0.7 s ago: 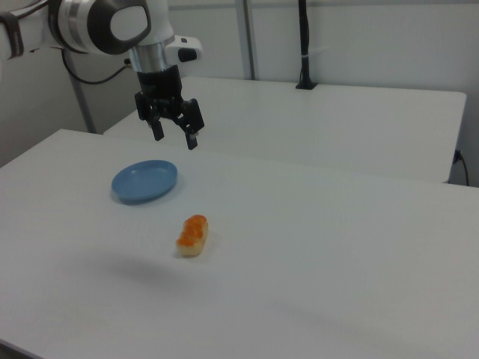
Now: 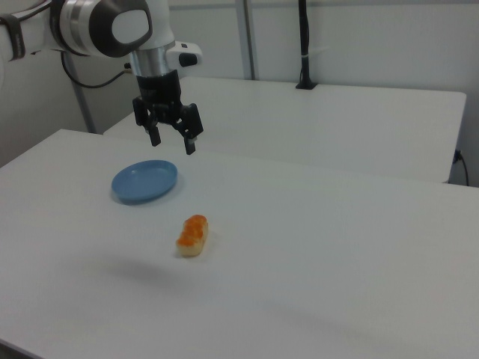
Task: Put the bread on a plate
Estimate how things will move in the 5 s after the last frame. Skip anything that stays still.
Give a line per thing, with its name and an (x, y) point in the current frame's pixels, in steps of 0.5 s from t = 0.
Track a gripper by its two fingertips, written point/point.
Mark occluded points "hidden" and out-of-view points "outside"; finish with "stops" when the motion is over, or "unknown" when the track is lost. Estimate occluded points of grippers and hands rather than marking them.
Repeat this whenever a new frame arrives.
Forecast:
bread roll: (193, 236) (193, 236) (193, 236) (193, 236) (196, 236) (198, 236) (183, 214) (165, 187) (151, 167) (156, 177) (156, 177)
gripper: (191, 153)/(160, 145) (190, 155)/(157, 149) (206, 178)/(173, 173) (219, 213)/(187, 210) (213, 233)/(181, 231) (207, 241)/(189, 240) (194, 204)/(180, 203) (158, 166)/(145, 163) (157, 173)/(143, 169) (158, 167)/(136, 159) (184, 153)/(157, 147)

